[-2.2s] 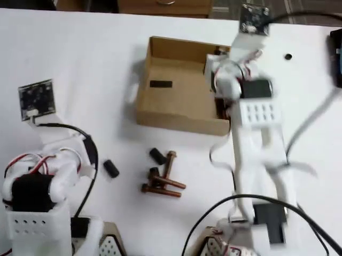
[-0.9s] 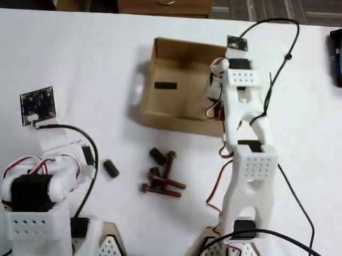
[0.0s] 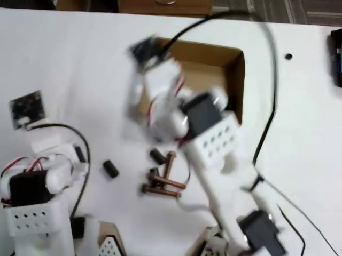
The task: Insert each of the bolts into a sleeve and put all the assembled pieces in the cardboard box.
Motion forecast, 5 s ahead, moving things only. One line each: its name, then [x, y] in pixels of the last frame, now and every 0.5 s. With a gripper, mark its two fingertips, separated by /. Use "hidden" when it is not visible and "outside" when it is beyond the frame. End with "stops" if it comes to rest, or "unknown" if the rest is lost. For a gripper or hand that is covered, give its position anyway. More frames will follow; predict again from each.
black sleeve: [157, 156] hidden hidden hidden hidden hidden hidden [231, 118] [258, 135] [264, 144] [258, 143]
left gripper: [72, 164]/[79, 162] [60, 171]/[66, 167] [61, 171]/[67, 167] [61, 171]/[68, 168] [62, 171]/[68, 168] [63, 172]/[69, 169] [66, 169]/[73, 166] [83, 162]/[90, 162] [125, 153]/[133, 154] [154, 153]/[166, 156] [163, 157]/[178, 161]
right gripper: [167, 127]/[178, 119] [150, 164]/[160, 154] [150, 164]/[160, 154] [151, 163]/[161, 154] [152, 161]/[161, 153] [153, 159]/[162, 153] [166, 135]/[175, 129] [214, 121]/[226, 116] [250, 134]/[265, 137] [256, 142]/[271, 148] [250, 141]/[265, 146]

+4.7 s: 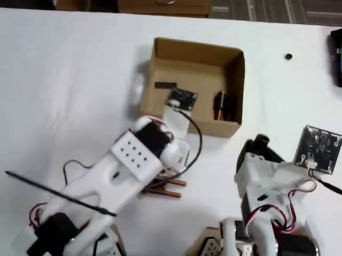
black sleeve: [260, 144] [257, 142] [258, 138] [259, 135] [256, 133] [246, 133] [218, 138] [172, 156] [148, 165] [145, 165] [142, 166]
copper-coloured bolt: [168, 169] [168, 169] [168, 169] [168, 169] [167, 165] [167, 146] [151, 126] [114, 133] [107, 143] [115, 142] [124, 140]
left gripper: [162, 156]/[176, 159] [164, 157]/[180, 162] [164, 157]/[179, 162] [165, 158]/[176, 162] [165, 154]/[173, 156] [165, 135]/[173, 137] [145, 112]/[155, 114] [103, 123]/[115, 123] [94, 136]/[108, 135] [103, 134]/[116, 133] [112, 132]/[124, 131]
right gripper: [251, 142]/[267, 148] [248, 140]/[263, 146] [250, 136]/[265, 142] [250, 134]/[265, 139] [247, 132]/[263, 137] [238, 131]/[253, 135] [211, 139]/[225, 139] [166, 161]/[179, 155] [142, 170]/[155, 162] [139, 170]/[151, 162] [136, 171]/[148, 163]

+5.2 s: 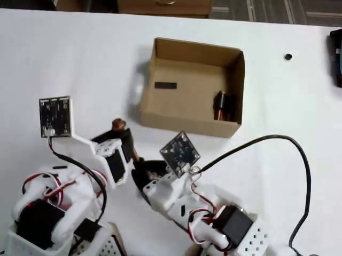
cardboard box: [192, 87] [192, 87] [192, 87] [192, 87] [192, 87] [192, 87] [192, 87] [192, 87] [193, 87] [198, 88] [200, 89]
bolt in black sleeve: [220, 106] [220, 106] [220, 106] [220, 106] hidden hidden hidden hidden hidden hidden [228, 108]
black sleeve: [141, 166] [139, 166] [142, 163] [137, 150] [175, 111] [213, 72] [216, 75] [210, 90] [205, 101] hidden [213, 101]
copper-coloured bolt: [127, 140] [129, 141] [141, 157] [138, 153] [176, 115] [213, 77] [216, 80] [210, 94] [206, 105] [210, 105] [212, 106]
left gripper: [115, 132]/[128, 130] [117, 133]/[129, 132] [130, 145]/[157, 147] [127, 143]/[140, 145] [120, 138]/[131, 139] [114, 132]/[121, 133] [104, 141]/[111, 141] [94, 153]/[101, 152] [87, 163]/[93, 162] stops
right gripper: [135, 171]/[146, 163] [134, 169]/[145, 161] [137, 164]/[150, 156] [133, 157]/[144, 150] [169, 114]/[182, 111] [206, 72]/[220, 72] [209, 75]/[222, 75] [204, 90]/[216, 90] [199, 101]/[211, 101] [206, 92]/[223, 92] [204, 95]/[218, 93]

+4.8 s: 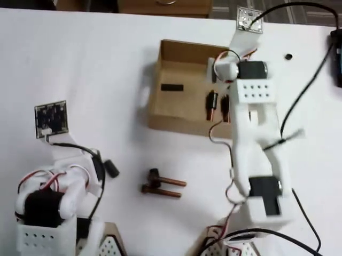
left gripper: [87, 163]/[93, 162] [81, 163]/[88, 161] [71, 166]/[77, 163] [71, 166]/[77, 163] [59, 169]/[65, 165] [28, 190]/[32, 185] [15, 204]/[19, 199] stops
right gripper: [221, 77]/[236, 78] [177, 121]/[191, 115] [151, 159]/[162, 150] [154, 172]/[166, 162] [147, 182]/[158, 171] [117, 177]/[126, 164] [103, 174]/[111, 162] [103, 172]/[111, 161] [108, 166]/[117, 156] [115, 158]/[125, 149] [118, 158]/[128, 149]

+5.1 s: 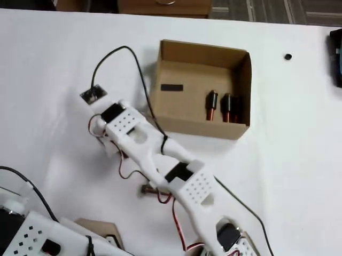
left gripper: [13, 205]/[17, 199] [13, 205]/[17, 199] [13, 205]/[17, 199] [13, 205]/[17, 199] [40, 180]/[45, 175] [74, 167]/[80, 165] [118, 171]/[124, 176] [147, 172]/[149, 183] [152, 171]/[148, 185] [157, 173]/[152, 186] [159, 171]/[156, 182]
right gripper: [118, 159]/[128, 150] [120, 158]/[129, 150] [121, 158]/[129, 151] [122, 156]/[130, 149] [168, 108]/[177, 105] [206, 79]/[216, 78] [234, 77]/[243, 77] [249, 77]/[258, 79] [247, 80]/[256, 82] stops

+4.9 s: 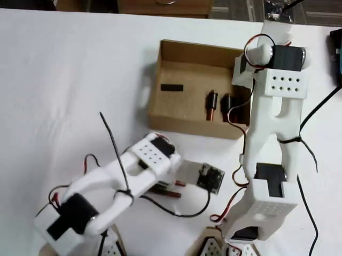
copper-coloured bolt: [167, 180] hidden hidden [177, 153] stops
left gripper: [159, 172]/[156, 184] [161, 164]/[158, 175] [163, 149]/[164, 161] [165, 138]/[173, 146] [168, 145]/[181, 147] [166, 151]/[179, 145] [167, 153]/[181, 146] [169, 153]/[182, 146] [169, 150]/[182, 145] [170, 151]/[182, 145] [171, 151]/[178, 146]

